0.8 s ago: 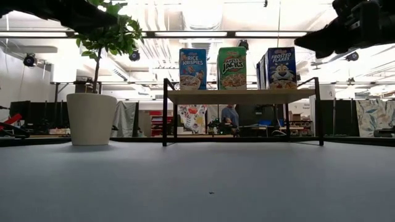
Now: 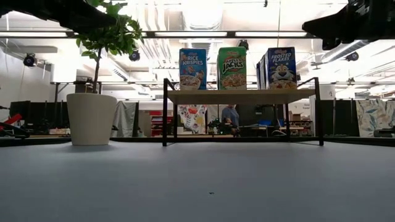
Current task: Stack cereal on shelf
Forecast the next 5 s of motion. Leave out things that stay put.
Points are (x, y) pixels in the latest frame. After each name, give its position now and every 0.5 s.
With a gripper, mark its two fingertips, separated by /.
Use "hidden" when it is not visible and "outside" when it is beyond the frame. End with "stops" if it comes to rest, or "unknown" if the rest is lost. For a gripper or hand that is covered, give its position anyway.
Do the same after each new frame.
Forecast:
robot's left gripper: (116, 23)/(116, 23) (114, 22)/(114, 22) (106, 29)/(106, 29) (95, 28)/(95, 28) (93, 34)/(93, 34) (93, 39)/(93, 39) (97, 53)/(97, 53) stops
robot's right gripper: (301, 34)/(301, 34) (301, 34)/(301, 34) (309, 31)/(308, 31) (314, 31)/(314, 31) (314, 33)/(313, 33) (313, 48)/(313, 49) (312, 62)/(311, 62) (311, 61)/(311, 61) (311, 63)/(311, 64) stops

